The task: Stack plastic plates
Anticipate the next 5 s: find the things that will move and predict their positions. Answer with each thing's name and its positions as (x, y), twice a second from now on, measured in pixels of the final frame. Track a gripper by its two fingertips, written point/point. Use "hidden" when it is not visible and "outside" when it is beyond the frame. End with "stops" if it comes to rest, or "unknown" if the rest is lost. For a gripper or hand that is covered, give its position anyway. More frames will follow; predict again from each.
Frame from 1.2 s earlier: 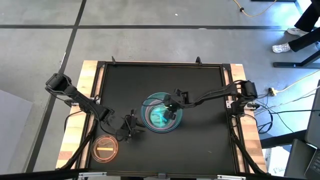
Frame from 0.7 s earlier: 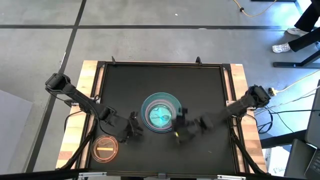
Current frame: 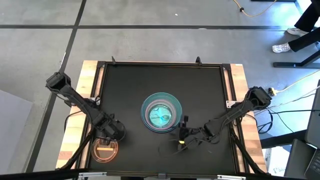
translucent orange plastic plate: (105, 148) (107, 150) (109, 152) (120, 150) (144, 129) (159, 117) (162, 117) stops
left gripper: (101, 141)/(107, 144) (103, 143)/(107, 145) (105, 145)/(107, 146) (111, 145)/(113, 145) (134, 127)/(135, 126) (148, 116)/(149, 115) (149, 114)/(152, 110) (146, 111)/(147, 105) (140, 107)/(141, 104) (135, 105)/(135, 104) (130, 104)/(130, 103)
right gripper: (172, 127)/(170, 134) (172, 127)/(170, 134) (172, 127)/(170, 134) (171, 127)/(170, 134) (171, 127)/(170, 134) (171, 127)/(170, 134) (171, 127)/(170, 134) (172, 127)/(171, 133) (178, 119)/(178, 124) (187, 108)/(187, 109) (194, 105)/(194, 107)

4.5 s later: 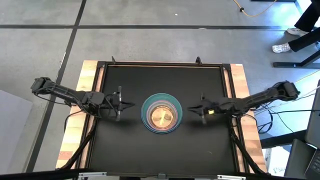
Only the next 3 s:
left gripper: (135, 105)/(135, 104) (130, 104)/(130, 103) (126, 104)/(126, 103) (126, 106)/(126, 105) (127, 103)/(127, 102) stops
right gripper: (187, 108)/(187, 109) (194, 105)/(194, 107) (199, 103)/(199, 105) stops

